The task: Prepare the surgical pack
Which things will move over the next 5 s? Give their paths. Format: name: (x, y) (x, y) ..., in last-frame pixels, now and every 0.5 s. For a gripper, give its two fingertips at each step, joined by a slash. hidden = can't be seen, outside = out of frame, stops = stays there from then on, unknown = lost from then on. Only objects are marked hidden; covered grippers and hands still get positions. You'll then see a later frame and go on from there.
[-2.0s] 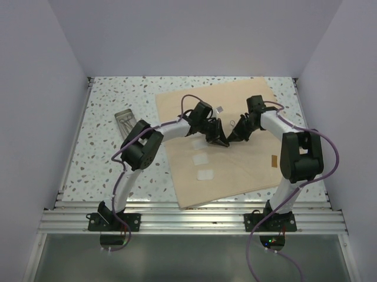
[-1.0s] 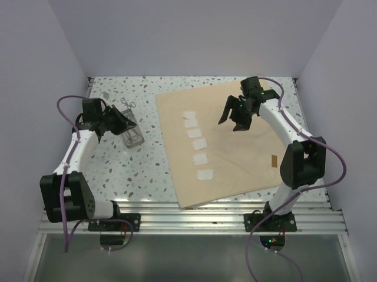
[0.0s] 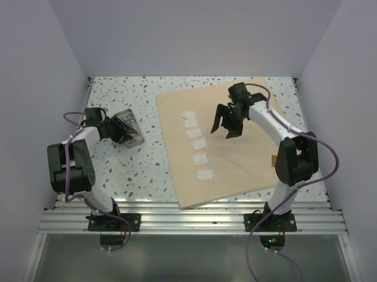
robot's left gripper: (133, 137)/(136, 132) (128, 139)/(135, 131) (136, 141)/(144, 134) (135, 142)/(144, 135) (136, 142)/(144, 135) (136, 142)/(144, 135) (136, 141)/(145, 135) (137, 142)/(145, 135) (137, 142)/(146, 136) (139, 143)/(148, 137) (156, 150)/(166, 146)
robot's right gripper: (212, 132)/(226, 137) (210, 164)/(221, 166) (208, 173)/(214, 173) (209, 173)/(213, 173) (209, 172)/(214, 172) (209, 174)/(211, 174) (208, 167)/(208, 167) (205, 170)/(213, 170) (208, 174)/(212, 175) (206, 172)/(212, 172) (204, 173)/(208, 173)

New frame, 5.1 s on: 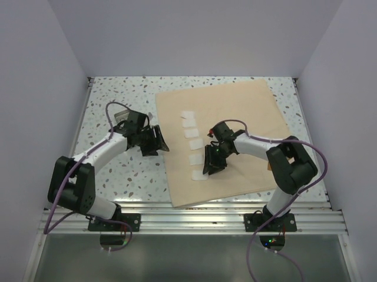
white gauze square: (200, 175) (198, 175) (194, 168) (189, 157) (192, 159) (193, 159) (193, 159) (193, 159) (193, 159) (191, 153) (192, 146)
white gauze square: (196, 159) (195, 159) (194, 159) (194, 159) (194, 159) (194, 159) (194, 159) (194, 159) (193, 159) (191, 153) (192, 146)
robot's left gripper: (158, 153)/(168, 149) (163, 165)/(173, 161) (164, 165)/(174, 161) (164, 165)/(174, 161) (164, 165)/(174, 161) (165, 165)/(175, 160) (166, 164)/(175, 160) stops
robot's right gripper: (203, 173)/(208, 173) (204, 173)/(206, 173) (199, 162)/(199, 162) (191, 153)/(191, 153) (195, 154)/(195, 154) (198, 155)/(198, 155) (197, 156)/(205, 156) (197, 157)/(203, 157) (196, 156)/(201, 156) (195, 151)/(195, 151) (194, 135)/(194, 135)

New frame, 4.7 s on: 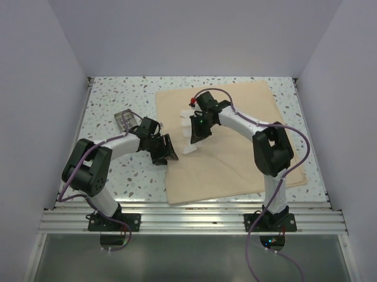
white gauze square: (190, 148) (193, 145) (194, 143) (195, 143) (195, 143) (194, 143) (194, 150) (193, 159) (187, 157) (167, 136) (136, 129)
white gauze square: (190, 148) (193, 145) (194, 143) (195, 143) (195, 143) (194, 143) (194, 150) (193, 159) (187, 157) (167, 136) (136, 129)
white gauze square: (195, 144) (195, 144) (195, 144) (195, 144) (195, 144) (194, 143) (194, 150) (193, 159) (187, 157) (167, 136) (136, 129)
robot's left gripper: (168, 163)/(178, 159) (168, 163)/(178, 158) (168, 163)/(178, 158) (169, 163)/(178, 158) (169, 163)/(178, 158) (167, 160)/(179, 155) (177, 131)/(187, 134) (188, 148)/(190, 154) (192, 153)/(192, 156) (168, 135)/(168, 135) (129, 125)/(129, 125)
robot's right gripper: (192, 142)/(192, 142) (197, 138)/(197, 138) (195, 138)/(204, 138) (196, 140)/(204, 140) (195, 141)/(200, 141) (196, 140)/(196, 140) (197, 146)/(197, 146) (194, 154)/(194, 154) (191, 153)/(191, 153) (198, 130)/(210, 131) (201, 130)/(214, 132)

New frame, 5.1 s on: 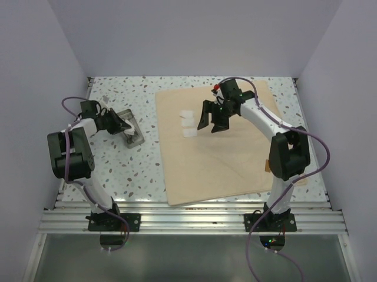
white gauze square: (190, 133) (190, 133) (190, 133) (190, 133) (189, 132) (184, 118) (185, 118) (187, 121) stops
robot's left gripper: (130, 127)/(130, 127) (124, 123)/(130, 117) (117, 112)/(126, 105) (151, 124)/(159, 119) (159, 135)/(167, 130) (160, 138)/(168, 132) stops
robot's right gripper: (199, 129)/(211, 131) (192, 123)/(203, 126) (193, 124)/(200, 126) (190, 129)/(195, 130) (192, 129)/(192, 129) (185, 112)/(185, 112) (187, 114)/(187, 114) (190, 118)/(190, 118) (190, 119)/(197, 120) (192, 120)/(197, 121) (190, 121)/(194, 122)

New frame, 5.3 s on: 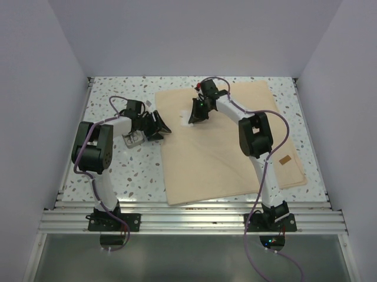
white gauze square: (187, 122) (184, 116) (180, 104) (183, 109) (185, 113) (186, 113) (187, 113) (187, 114) (186, 114) (188, 114) (189, 121)
white gauze square: (187, 122) (184, 116) (180, 104) (183, 109) (185, 113) (186, 113) (187, 113) (187, 114) (186, 114) (188, 114) (189, 121)
robot's left gripper: (163, 137)/(171, 132) (164, 137)/(171, 132) (164, 137)/(171, 132) (164, 137)/(171, 132) (164, 138)/(171, 132) (164, 138)/(171, 132) (164, 138)/(172, 132) (165, 138)/(172, 132) (165, 138)/(172, 132) (162, 133)/(171, 128) (168, 129)/(173, 124)
robot's right gripper: (190, 123)/(190, 123) (185, 113)/(185, 113) (182, 104)/(182, 104) (187, 109)/(187, 109) (187, 112)/(188, 112) (188, 113)/(194, 115) (190, 113)/(196, 116) (187, 113)/(194, 115) (186, 113)/(187, 113) (187, 113)/(188, 114) (190, 122)/(191, 122)

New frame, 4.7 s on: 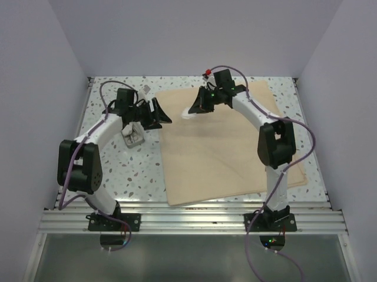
white gauze square: (188, 114) (188, 127) (185, 135) (183, 137) (163, 135) (142, 132) (138, 131) (133, 135) (132, 138) stops
white gauze square: (188, 114) (188, 127) (185, 135) (183, 137) (163, 135) (142, 132) (138, 131) (133, 135) (132, 138) stops
white gauze square: (188, 114) (188, 127) (185, 135) (183, 137) (163, 135) (142, 132) (138, 131) (133, 135) (132, 138) stops
robot's left gripper: (162, 126)/(171, 121) (171, 132)/(176, 127) (178, 134)/(181, 129) (180, 134)/(181, 132) (160, 131)/(160, 131) (142, 131)/(142, 131) (136, 129)/(136, 129) (130, 133)/(130, 133) (127, 138)/(130, 134) (123, 132)/(129, 126) (126, 133)/(135, 128)
robot's right gripper: (189, 113)/(189, 113) (190, 129)/(190, 129) (185, 134)/(185, 134) (183, 135)/(183, 135) (193, 134)/(201, 134) (197, 139)/(205, 139) (195, 139)/(203, 139) (194, 139)/(201, 139) (194, 139)/(201, 139) (194, 139)/(202, 139) (225, 128)/(233, 132)

